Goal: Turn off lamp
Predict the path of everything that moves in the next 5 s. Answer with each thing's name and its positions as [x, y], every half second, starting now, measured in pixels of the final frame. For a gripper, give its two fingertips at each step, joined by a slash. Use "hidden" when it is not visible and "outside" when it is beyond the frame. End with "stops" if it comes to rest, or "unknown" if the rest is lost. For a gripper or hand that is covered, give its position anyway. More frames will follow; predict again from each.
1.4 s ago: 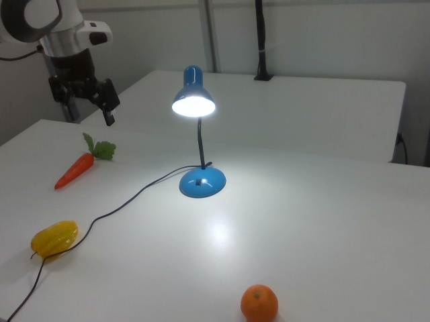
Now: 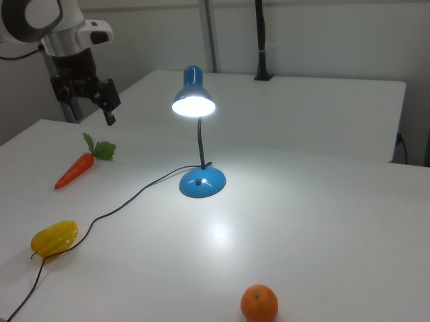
gripper: [119, 125]/[90, 121] [109, 127]/[103, 126] [107, 127]/[106, 127] [109, 134]/[109, 134] [138, 153]/[137, 153] [167, 171]/[167, 171] [188, 182]/[187, 182] [198, 184]/[198, 184] [205, 181]/[204, 181] [208, 183]/[207, 183] [208, 183]/[208, 183]

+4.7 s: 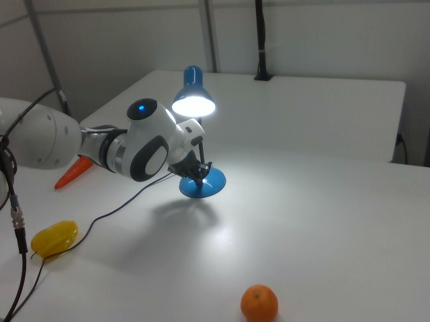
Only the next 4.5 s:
gripper: [208, 183]/[208, 183] [208, 184]/[208, 184] [208, 186]/[208, 186] [208, 186]/[208, 186] [202, 193]/[201, 193] [183, 193]/[178, 192] [171, 173]/[146, 164] [141, 133]/[119, 122] [109, 120]/[83, 111] [121, 121]/[88, 119]

